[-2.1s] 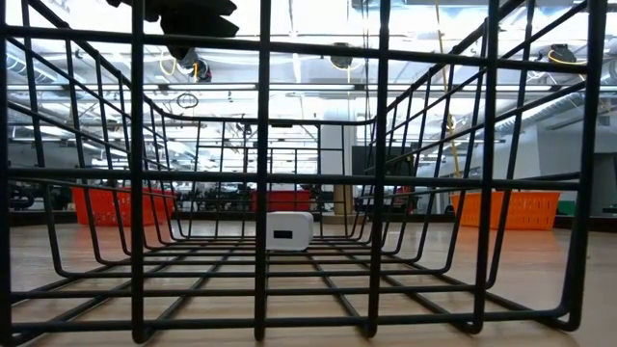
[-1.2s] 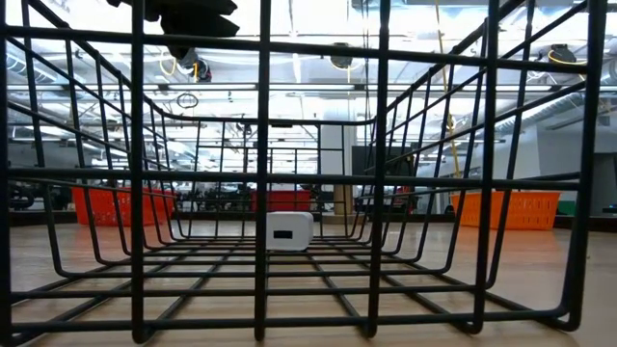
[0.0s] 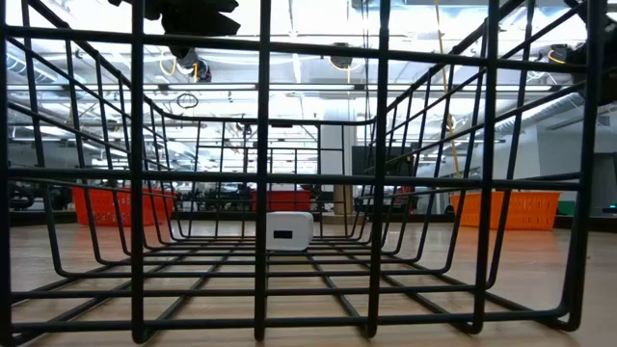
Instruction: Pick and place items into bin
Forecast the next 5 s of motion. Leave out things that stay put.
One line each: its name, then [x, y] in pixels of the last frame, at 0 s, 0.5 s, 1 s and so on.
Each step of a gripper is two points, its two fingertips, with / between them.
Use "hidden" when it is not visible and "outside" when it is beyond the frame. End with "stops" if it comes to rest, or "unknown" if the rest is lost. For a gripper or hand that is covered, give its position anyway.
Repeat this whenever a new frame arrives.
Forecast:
white USB-A wall charger: [288, 231] [288, 231] [288, 231] [288, 231] [288, 231] [288, 231] [288, 231] [288, 231] [270, 229] [199, 224] [207, 229]
white USB-C wall charger: hidden [613, 229] [613, 229] [613, 229] [613, 229] [605, 226] [555, 179] [426, 40] [352, 62] [367, 225] [358, 228]
robot's left gripper: [239, 28]/[235, 7] [241, 34]/[237, 13] [248, 36]/[244, 15] [248, 36]/[244, 15] [248, 33]/[244, 11] [248, 33]/[243, 11] [248, 33]/[243, 11] [248, 32]/[244, 10] [250, 26]/[245, 4] [241, 12]/outside outside
robot's right gripper: outside outside outside [596, 190]/[605, 194] outside outside [535, 185]/[546, 203] [405, 19]/[402, 54] [307, 28]/[311, 62] outside/[285, 48] outside

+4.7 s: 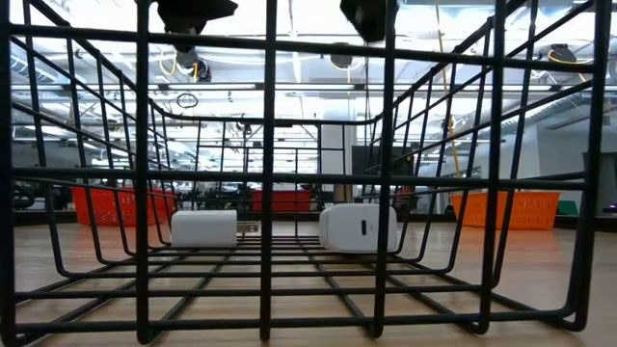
flat white box: hidden hidden hidden hidden hidden hidden hidden hidden hidden [16, 214] [51, 214]
small slim white item: hidden hidden hidden hidden hidden hidden hidden hidden hidden [46, 236] [73, 233]
robot's left gripper: [234, 6]/outside outside [31, 16]/outside outside outside outside outside outside outside outside [31, 228]/[32, 228]
robot's right gripper: outside outside outside/[332, 6] outside outside outside outside outside outside outside outside

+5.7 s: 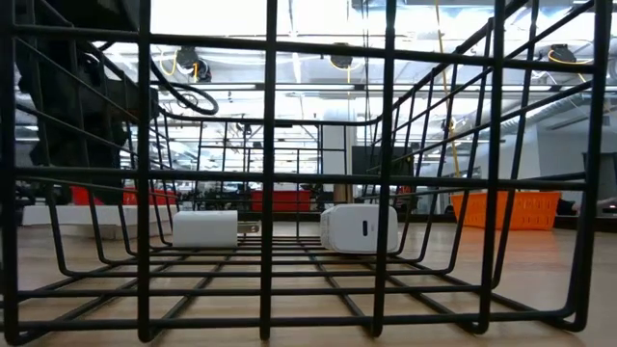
flat white box: [98, 215] [123, 214] [172, 213] [202, 212] [202, 212] [202, 212] [202, 212] [213, 212] [233, 212] [243, 212] [247, 212]
small slim white item: [112, 230] [125, 227] [164, 227] [204, 225] [204, 225] [204, 225] [204, 225] [212, 225] [226, 225] [233, 225] [235, 225]
robot's left gripper: [100, 223]/[100, 222] [121, 217]/[122, 218] [176, 209]/[177, 209] [212, 198]/[212, 197] [228, 165]/[228, 165] [188, 156]/[189, 156] [169, 191]/[170, 191] [171, 224]/[172, 224] [197, 220]/[198, 220] [217, 210]/[217, 210] [221, 204]/[223, 202]
robot's right gripper: outside outside outside outside outside [338, 42]/[347, 59] [338, 126]/[346, 143] [354, 160]/[364, 177] [350, 152]/[359, 170] [362, 169]/[371, 187] [348, 190]/[357, 208]

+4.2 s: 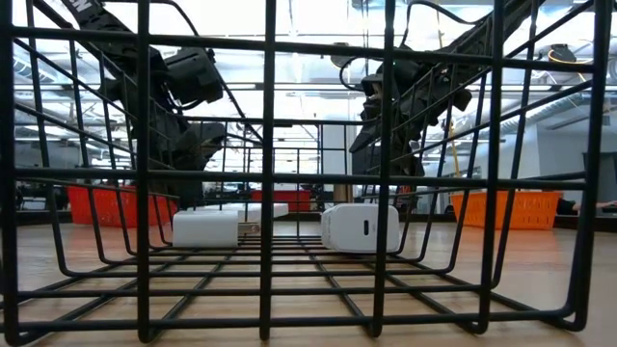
flat white box: [241, 212] [245, 212] [248, 212] [249, 212] [249, 212] [249, 212] [249, 212] [249, 212] [249, 212] [264, 216] [264, 216]
red plastic basket: [122, 205] [127, 205] [132, 205] [136, 206] [138, 206] [136, 206] [130, 206] stops
robot's left gripper: [200, 219]/[202, 218] [217, 210]/[218, 209] [219, 205]/[221, 203] [218, 169]/[219, 166] [238, 129]/[239, 125] [242, 172]/[242, 168] [230, 197]/[231, 195] [231, 195]/[232, 192] [241, 192]/[243, 189] [259, 206]/[260, 203] [259, 207]/[260, 204]
robot's right gripper: [350, 152]/[358, 170] [366, 189]/[375, 206] [332, 182]/[339, 202] [327, 184]/[333, 204] [326, 184]/[333, 203] [327, 184]/[333, 204] [327, 185]/[334, 205] [324, 175]/[330, 196] [321, 170]/[327, 191] [319, 180]/[327, 200] [318, 183]/[326, 202]

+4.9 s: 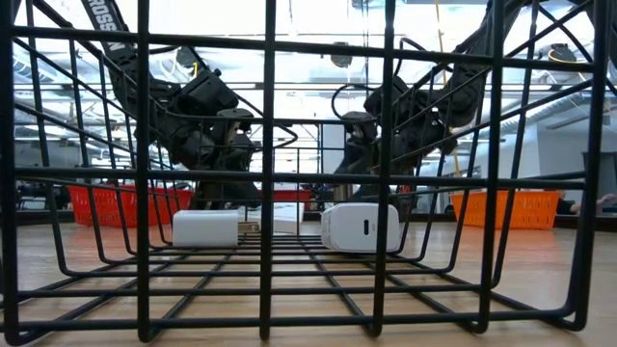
flat white box: [264, 216] [265, 216] [265, 216] [268, 214] [274, 209] [288, 202] [340, 175] [384, 147] hidden hidden hidden
orange plastic basket: [505, 209] [505, 209] [505, 209] [505, 209] [505, 209] [505, 209] [505, 209] [505, 209] [505, 209] [505, 209] [490, 209]
robot's left gripper: [259, 207]/[260, 204] [261, 204]/[262, 201] [261, 204]/[262, 201] [261, 204]/[262, 201] [262, 204]/[263, 201] [267, 192]/[269, 189] [270, 187]/[271, 184] [278, 175]/[278, 172] [280, 165]/[280, 161] [280, 158]/[280, 155] [281, 157]/[281, 153]
robot's right gripper: [324, 190]/[333, 209] [307, 169]/[314, 188] [319, 200]/[330, 216] [292, 208]/[302, 226] [278, 199]/[286, 217] [282, 195]/[284, 199] [337, 156]/[339, 159] [419, 120]/[422, 122] [465, 144]/[468, 145] [488, 157]/[491, 157] [478, 182]/[482, 184]

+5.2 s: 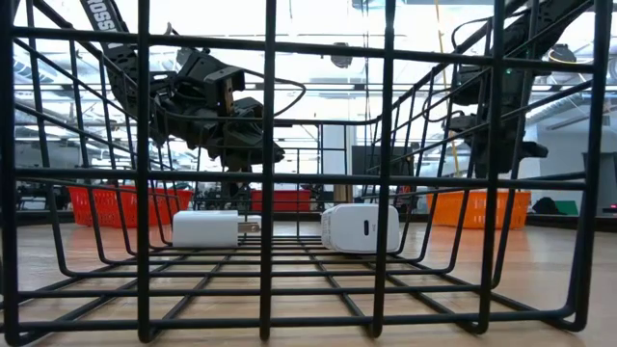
small slim white item: [236, 225] [236, 225] [236, 225] [236, 225] [236, 225] [236, 225] [236, 225] [254, 223] [263, 223] stops
robot's left gripper: [282, 157]/[281, 153] [282, 157]/[281, 153] [282, 156]/[282, 152] [272, 139]/[272, 135] [231, 136]/[231, 136] [200, 183]/[200, 183] [196, 219]/[196, 219] [213, 229]/[213, 229] [228, 223]/[228, 223] [217, 227]/[217, 228] [224, 215]/[224, 216]
robot's right gripper: [481, 184]/[491, 187] [457, 169]/[474, 177] [419, 115]/[429, 132] [372, 119]/[378, 134] [356, 124]/[361, 138] [347, 133]/[351, 151] [351, 145]/[356, 161] [341, 185]/[349, 201] [331, 181]/[338, 197] stops

